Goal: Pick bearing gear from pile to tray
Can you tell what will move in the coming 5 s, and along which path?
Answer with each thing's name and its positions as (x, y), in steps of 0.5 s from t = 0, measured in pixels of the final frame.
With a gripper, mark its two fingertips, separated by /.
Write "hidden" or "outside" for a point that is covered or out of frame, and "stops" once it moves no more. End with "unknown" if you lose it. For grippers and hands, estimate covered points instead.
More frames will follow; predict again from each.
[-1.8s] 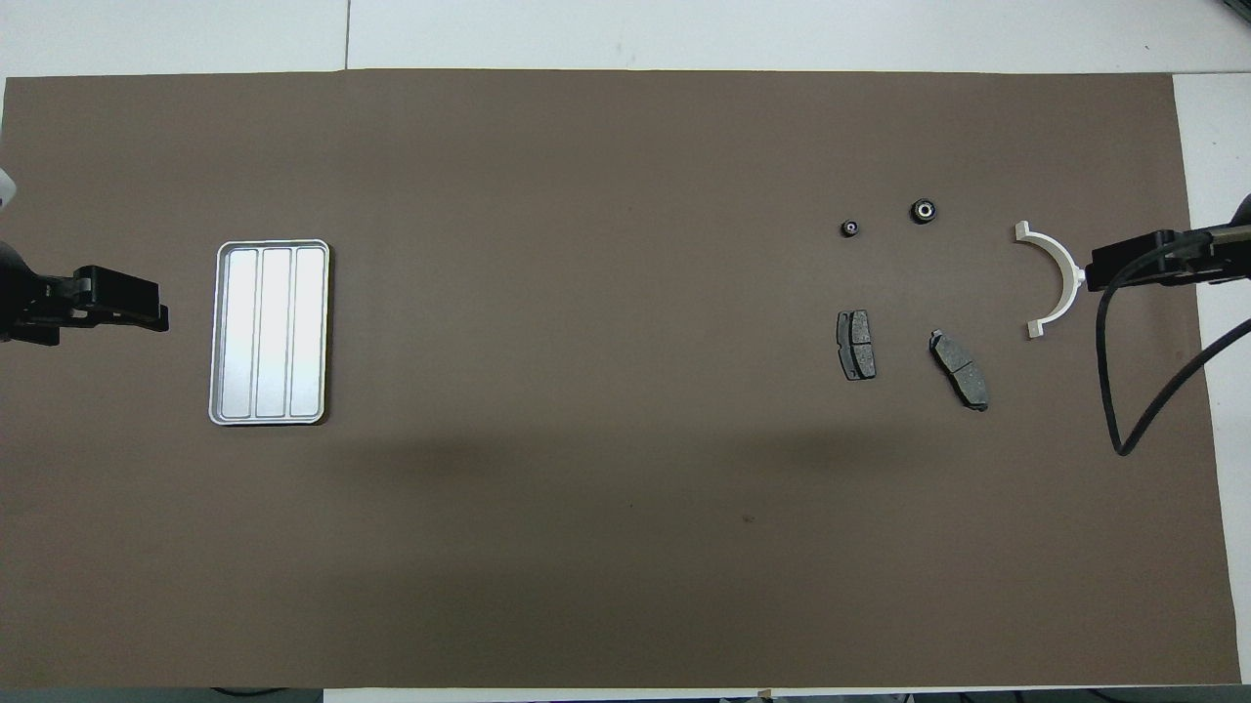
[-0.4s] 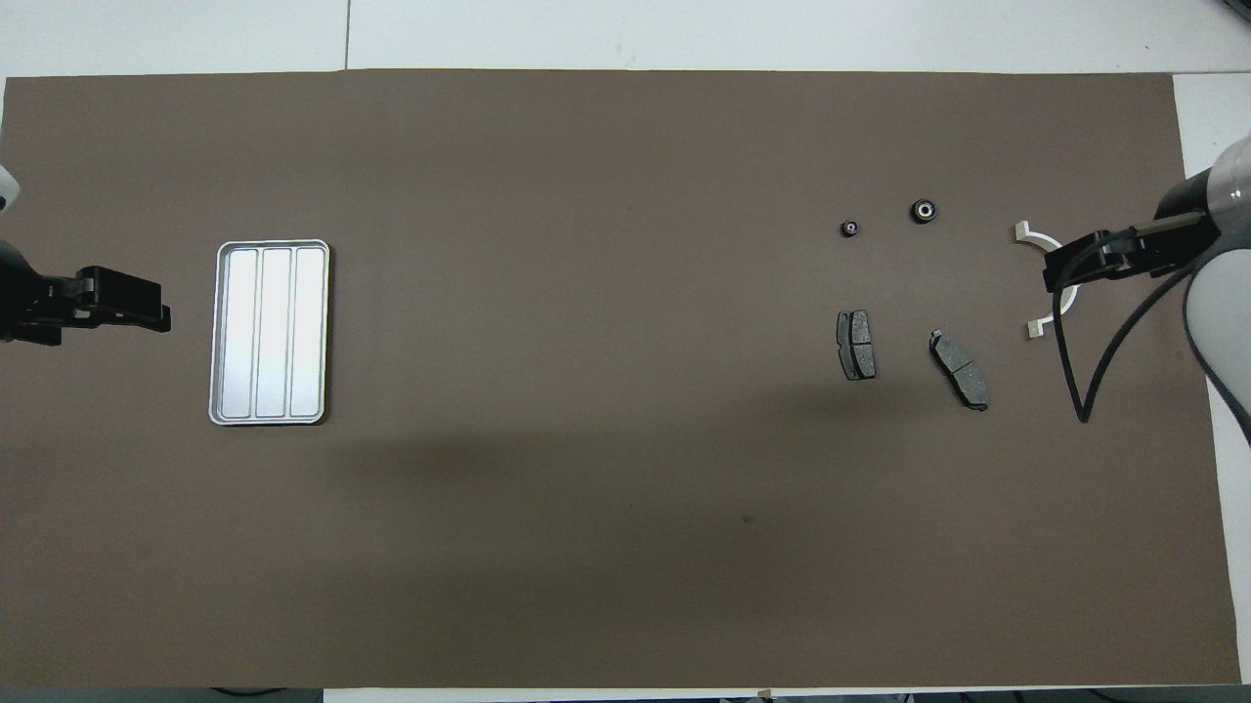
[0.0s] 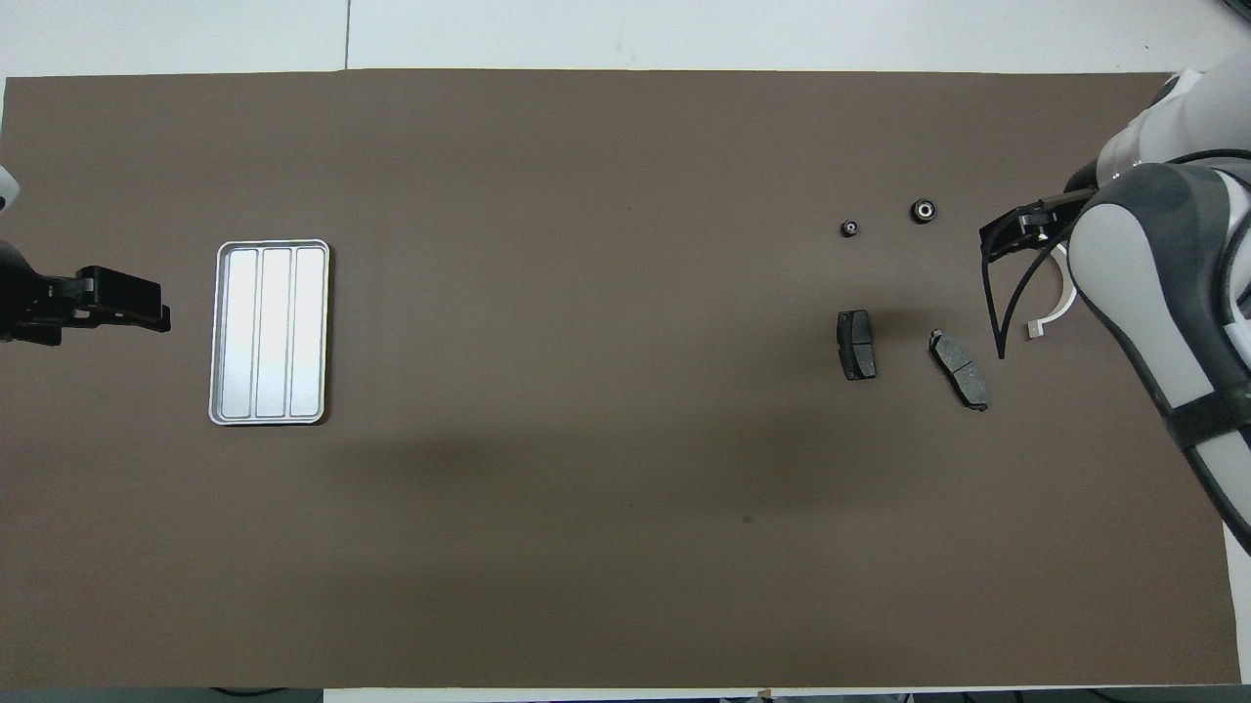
robot's right gripper: (1079, 239)/(997, 252) (1028, 230)/(957, 240) (1009, 212)/(940, 223) (983, 198)/(916, 209) (979, 208)/(917, 219) (975, 210)/(920, 219) (970, 210)/(921, 218) (954, 210)/(925, 215) (952, 210)/(927, 214) (966, 205)/(939, 210) (927, 199)/(896, 203)

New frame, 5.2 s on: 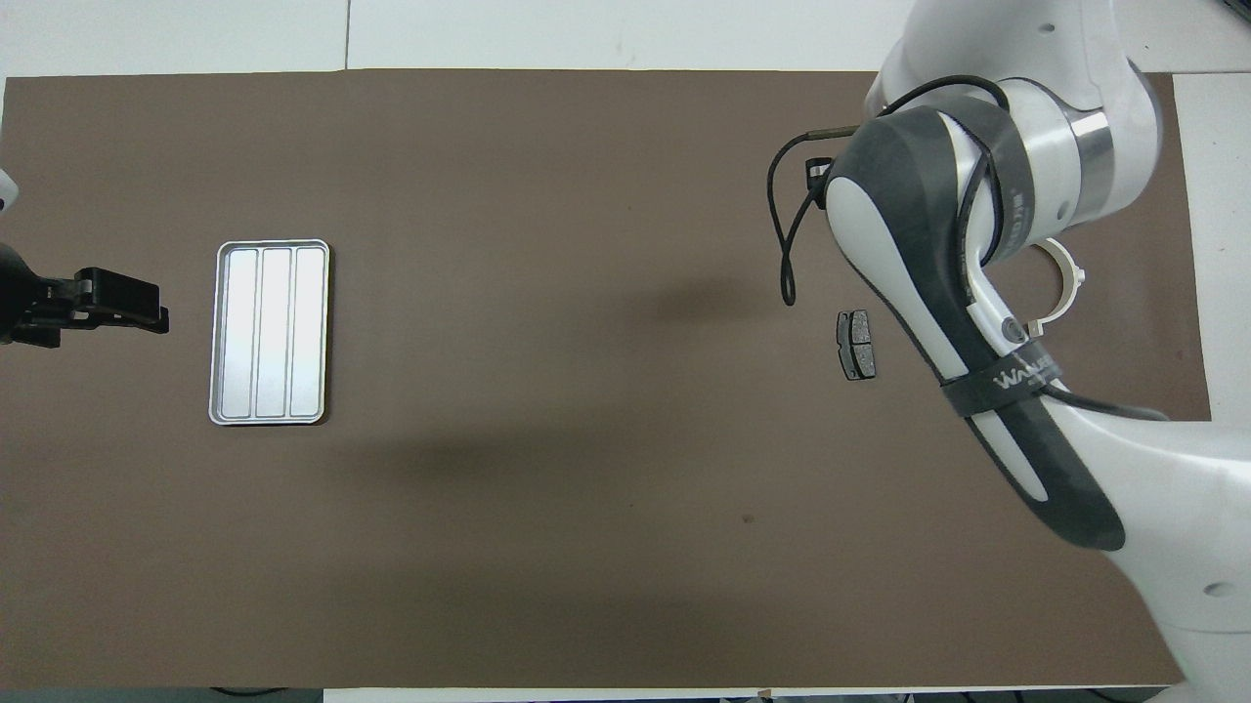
robot's left gripper: (155, 320)/(52, 334) (158, 320)/(55, 334) (158, 320)/(56, 334) (160, 320)/(58, 334) (163, 318)/(61, 332) (164, 320)/(62, 334) (164, 321)/(63, 335) (165, 300)/(64, 318) (351, 296)/(262, 320) (539, 307)/(471, 335) (557, 324)/(495, 352)
robot's right gripper: (872, 212)/(840, 213) (723, 267)/(692, 260) (601, 323)/(574, 310) (548, 369)/(526, 356) (554, 370)/(533, 357) (557, 368)/(537, 356) (562, 371)/(533, 353) (595, 335)/(536, 303) (723, 239)/(643, 222) (889, 178)/(808, 179) (926, 198)/(851, 202)

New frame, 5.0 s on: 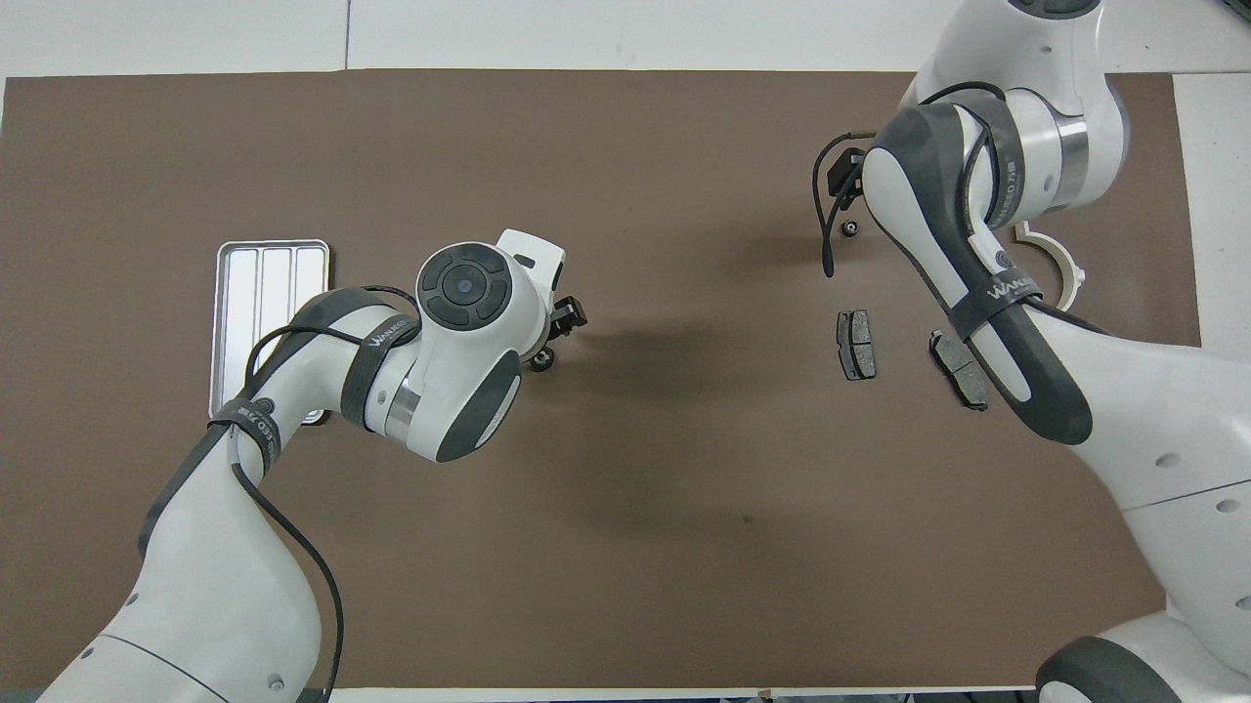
large black bearing gear: (543, 359) (543, 359) (543, 359) hidden hidden hidden hidden (298, 341) (245, 355) (254, 375) (259, 380)
robot's left gripper: (557, 324)/(495, 352) (555, 326)/(498, 354) (556, 333)/(506, 358) (556, 337)/(512, 360) (555, 338)/(513, 360) (546, 346)/(525, 357) (462, 320)/(437, 330) (301, 331)/(273, 336) (257, 345)/(231, 347) (266, 371)/(240, 372) (269, 372)/(244, 373)
robot's right gripper: (926, 197)/(851, 200) (913, 207)/(843, 209) (900, 215)/(838, 218) (897, 222)/(836, 225) (892, 230)/(836, 233) (888, 234)/(840, 237) (885, 234)/(850, 236) (883, 233)/(852, 236) (877, 229)/(854, 230) stops

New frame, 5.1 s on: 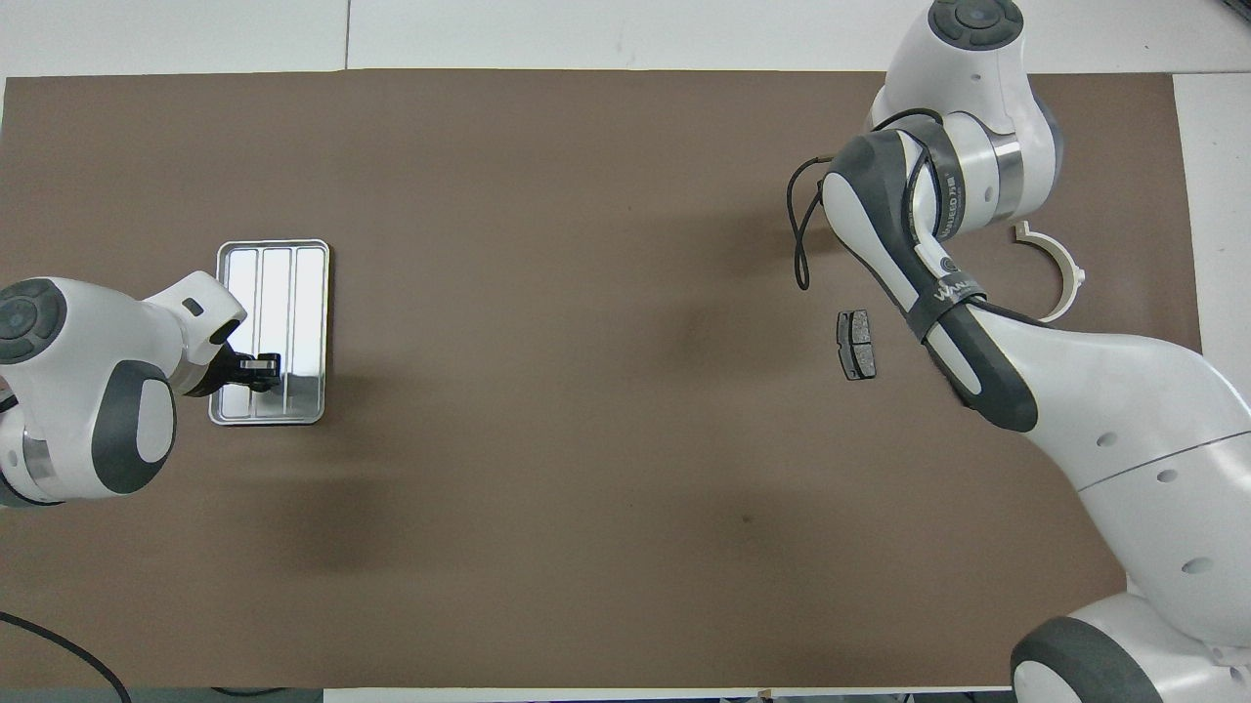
robot's left gripper: (270, 372)/(245, 373) (275, 376)/(250, 377) (287, 364)/(218, 367) (274, 338)/(203, 341) (260, 323)/(185, 327) (260, 323)/(186, 327) (261, 323)/(187, 327) (311, 300)/(247, 312) (490, 294)/(440, 313) (544, 306)/(499, 326) (551, 310)/(513, 330)
robot's right gripper: (874, 220)/(855, 222) (790, 241)/(770, 239) (655, 285)/(636, 276) (560, 328)/(544, 317) (552, 334)/(538, 323) (551, 338)/(538, 327) (559, 338)/(535, 317) (639, 276)/(574, 233) (821, 194)/(729, 182) (1042, 180)/(937, 198) (1180, 202)/(1064, 227)

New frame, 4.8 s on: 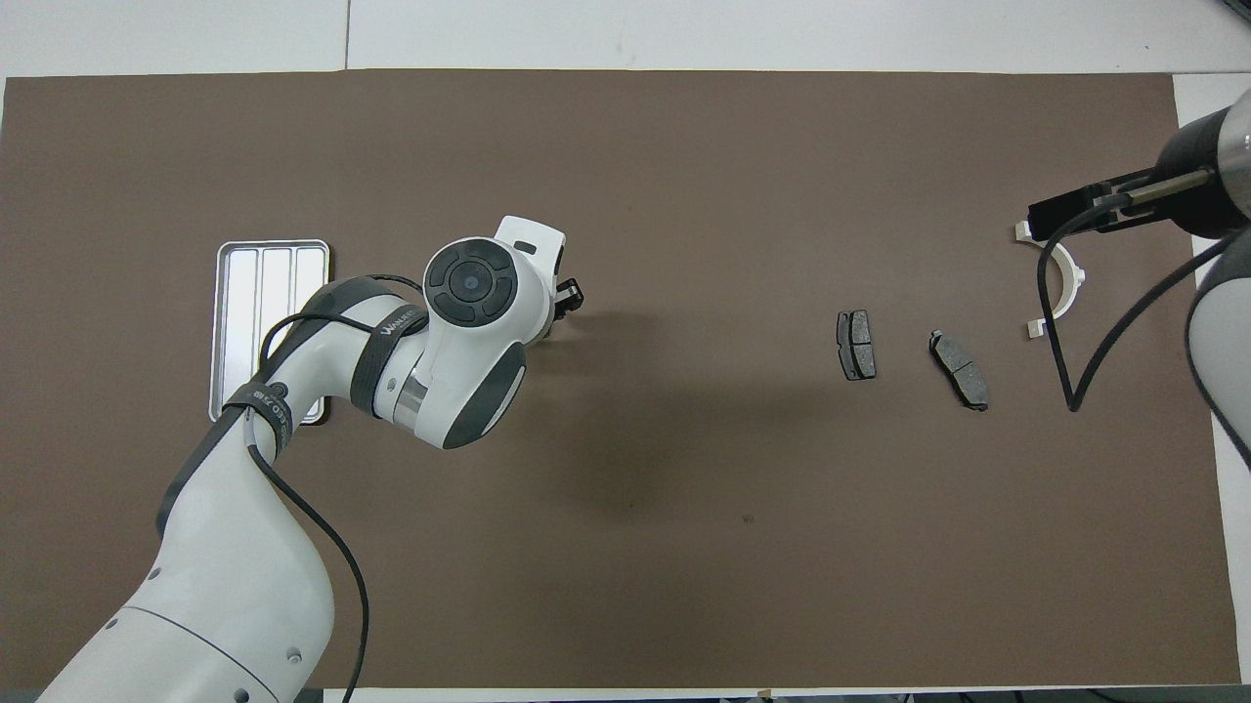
small black bearing gear: hidden hidden hidden hidden hidden (309, 299) (270, 304) stops
robot's left gripper: (553, 307)/(510, 329) (553, 313)/(515, 332) (551, 314)/(519, 330) (543, 319)/(528, 327) (512, 309)/(497, 316) (333, 294)/(315, 300) (259, 301)/(241, 305) (269, 298)/(252, 302) (279, 304)/(253, 310) (207, 271)/(123, 290) (144, 300)/(43, 323)
robot's right gripper: (1146, 200)/(1034, 224) (1201, 204)/(1083, 230) (1199, 213)/(1082, 227) (1195, 217)/(1079, 226) (1194, 220)/(1078, 232) (1193, 220)/(1078, 232) (1178, 236)/(1067, 247) (1169, 243)/(1060, 254) stops

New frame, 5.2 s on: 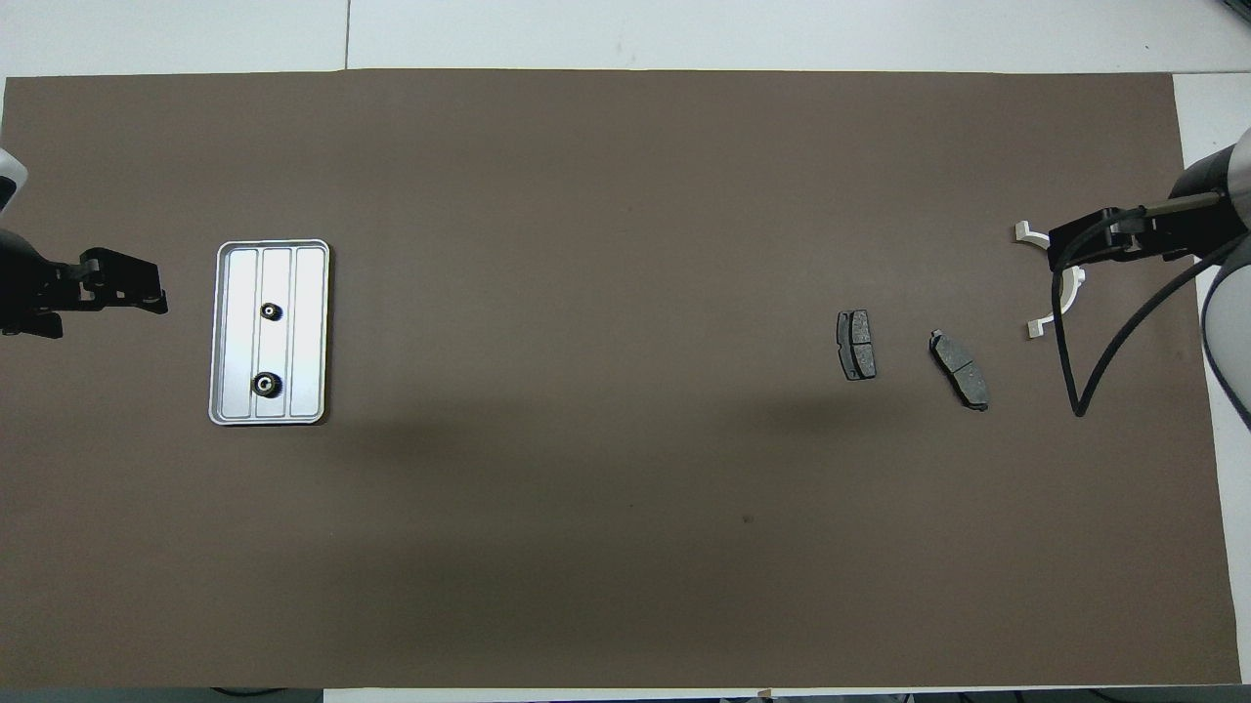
robot's left gripper: (152, 301)/(53, 324) (169, 299)/(71, 322) (159, 297)/(59, 320) (144, 295)/(43, 320) (139, 294)/(37, 318) (133, 306)/(29, 324) stops

